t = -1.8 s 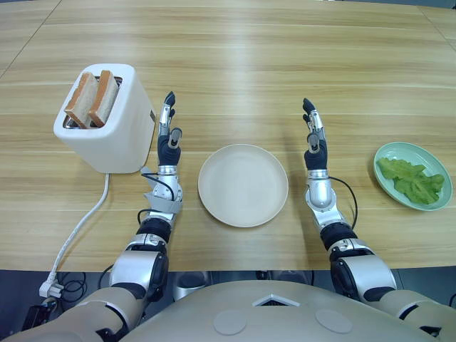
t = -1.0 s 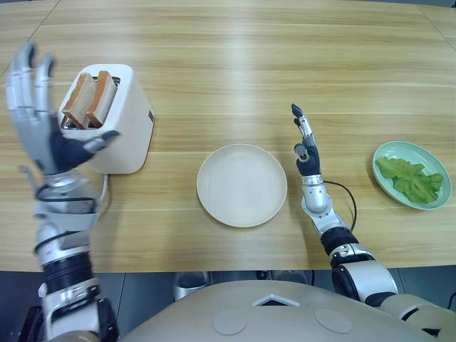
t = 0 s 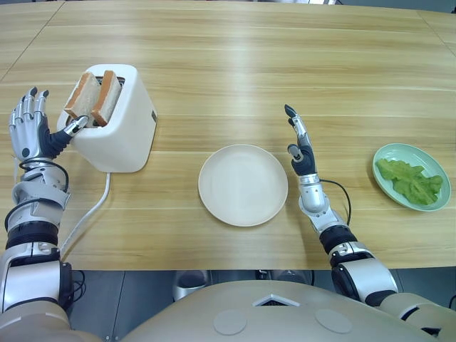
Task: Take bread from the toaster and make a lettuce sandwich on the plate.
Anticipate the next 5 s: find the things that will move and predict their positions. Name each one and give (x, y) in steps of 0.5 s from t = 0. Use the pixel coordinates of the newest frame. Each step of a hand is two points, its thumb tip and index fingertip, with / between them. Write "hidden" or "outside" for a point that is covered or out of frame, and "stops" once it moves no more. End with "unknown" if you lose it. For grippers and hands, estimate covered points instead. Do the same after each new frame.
slice of white bread: (84, 100) (88, 97) (73, 84) (162, 138) (251, 191) (252, 196) (244, 194) stops
green lettuce leaf: (410, 181) (415, 184) (415, 183) (415, 183) (416, 183) (413, 181) (413, 178) (359, 169) (306, 160) (275, 166) (259, 182)
round beige plate: (243, 185) (243, 185) (243, 185) (244, 185) (245, 185) (250, 192) (242, 193) stops
left robot hand: (88, 118)/(47, 92) (83, 108)/(67, 96) (57, 66)/(36, 58) (149, 118)/(135, 110) (242, 171)/(234, 162) (244, 172)/(237, 165) (237, 187)/(227, 148) (221, 176)/(206, 135) (205, 165)/(185, 121) (184, 150)/(155, 104) (160, 132)/(118, 84)
right robot hand: (291, 148)/(286, 106) (291, 148)/(286, 107) (293, 148)/(287, 107) (346, 138)/(353, 95) (399, 128)/(420, 83) (405, 161)/(438, 148) (393, 178)/(430, 171) (352, 170)/(372, 158) (310, 162)/(314, 144) (284, 171)/(281, 145) (267, 190)/(265, 155)

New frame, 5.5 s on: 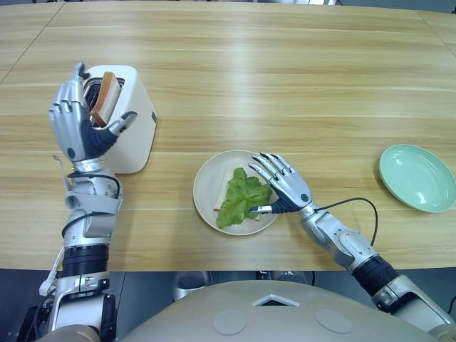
slice of white bread: (241, 195) (241, 195) (241, 196) (240, 196) (242, 195) (242, 195) (242, 195) (240, 199) (238, 201) (240, 200) (248, 182)
slice of white bread: (106, 100) (106, 102) (106, 103) (103, 98) (104, 52) (214, 152) (246, 184) (245, 194) (242, 193) (244, 191) (251, 174)
green lettuce leaf: (243, 197) (243, 197) (243, 197) (243, 197) (245, 197) (245, 198) (244, 198) (242, 203) (241, 205) (242, 203) (249, 186)
round beige plate: (239, 192) (239, 192) (239, 192) (239, 192) (240, 192) (241, 192) (239, 192) (237, 195) (236, 198) (238, 197) (248, 179)
left robot hand: (136, 114)/(82, 64) (127, 114)/(86, 77) (118, 115)/(90, 90) (105, 104)/(87, 89) (88, 50)/(71, 27) (204, 139)/(204, 125) (240, 166)/(243, 157) (239, 177)/(240, 169) (185, 142)/(168, 83) (185, 219)/(182, 196) (214, 222)/(217, 209)
right robot hand: (251, 209)/(249, 165) (253, 208)/(253, 162) (256, 207)/(257, 159) (257, 205)/(260, 155) (267, 192)/(277, 139) (262, 221)/(260, 157) (252, 249)/(238, 187) (252, 259)/(234, 209) (247, 246)/(231, 193) (289, 236)/(280, 213) (274, 228)/(268, 214)

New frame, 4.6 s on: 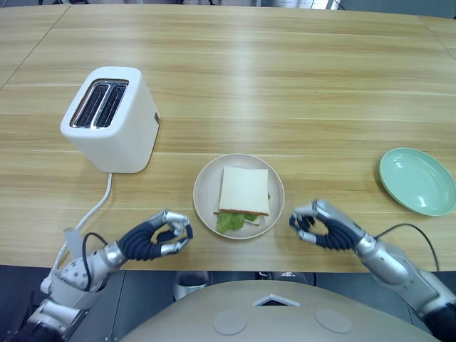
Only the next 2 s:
slice of white bread: (240, 199) (250, 178) (250, 131) (251, 125) (252, 123)
slice of white bread: (244, 191) (253, 170) (252, 122) (255, 116) (255, 114)
green lettuce leaf: (242, 202) (250, 182) (249, 133) (250, 127) (251, 125)
round beige plate: (239, 196) (250, 175) (249, 127) (251, 121) (252, 119)
left robot hand: (188, 240)/(190, 228) (220, 218)/(224, 204) (232, 174)/(233, 160) (211, 137)/(211, 115) (184, 125)/(184, 92)
right robot hand: (299, 234)/(292, 219) (268, 227)/(262, 212) (251, 166)/(250, 155) (268, 145)/(273, 122) (300, 132)/(302, 101)

